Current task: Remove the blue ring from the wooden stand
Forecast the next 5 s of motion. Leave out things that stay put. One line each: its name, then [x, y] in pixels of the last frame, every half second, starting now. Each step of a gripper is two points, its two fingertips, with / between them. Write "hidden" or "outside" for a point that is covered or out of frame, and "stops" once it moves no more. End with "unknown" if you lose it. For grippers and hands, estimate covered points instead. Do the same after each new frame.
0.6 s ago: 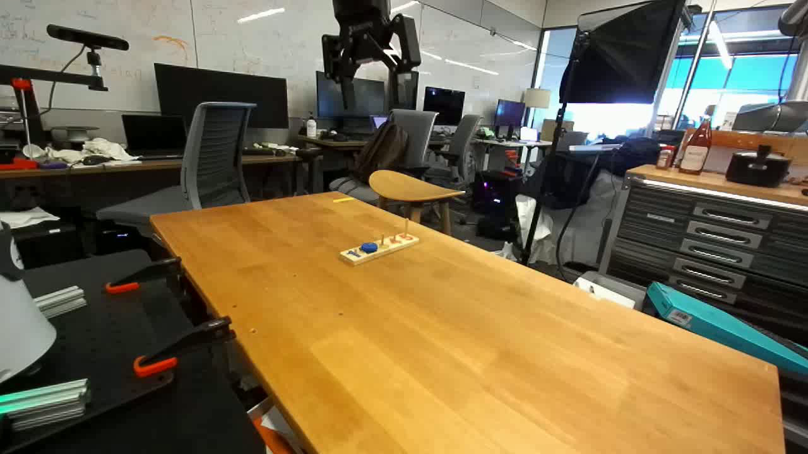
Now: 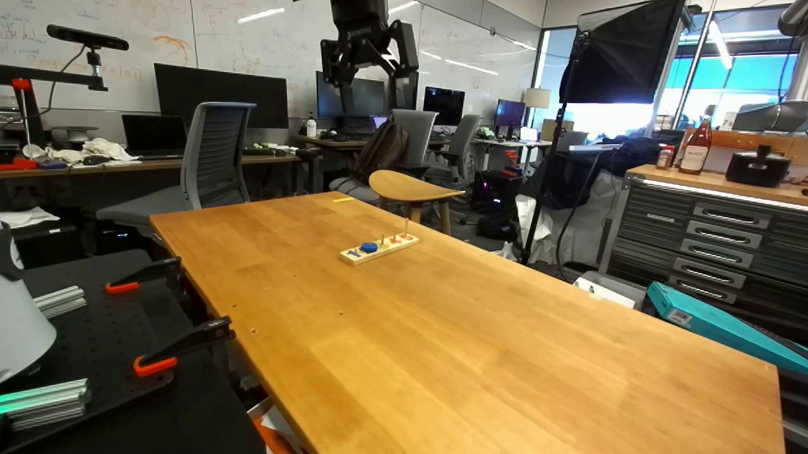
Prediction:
gripper: [398, 109]/[352, 114] [377, 158]/[342, 155] [380, 210]/[350, 203] [371, 236]/[343, 228] [376, 238]/[349, 230] [378, 245]/[352, 237] [378, 248]/[354, 238] [378, 248]/[356, 238] [373, 246]/[365, 242] [370, 245]/[368, 244] [374, 245]/[360, 239]

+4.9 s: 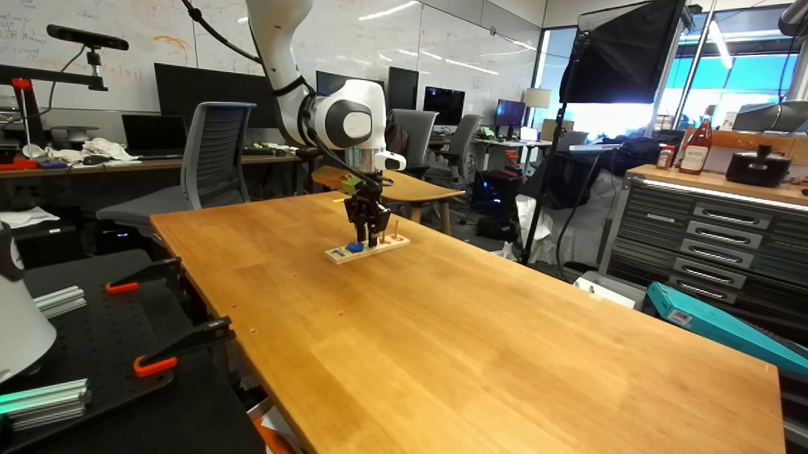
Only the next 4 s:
blue ring: [355, 247] [355, 247] [355, 247] [355, 247] [363, 229] [376, 235] [390, 250] [393, 270] [393, 276]
gripper: [373, 246]/[362, 241] [375, 243]/[352, 234] [366, 251]/[344, 241] [359, 252]/[348, 247] [365, 242]/[353, 237] [389, 214]/[377, 210] [405, 252]/[393, 247] [400, 265]/[383, 259] [409, 201]/[377, 197]

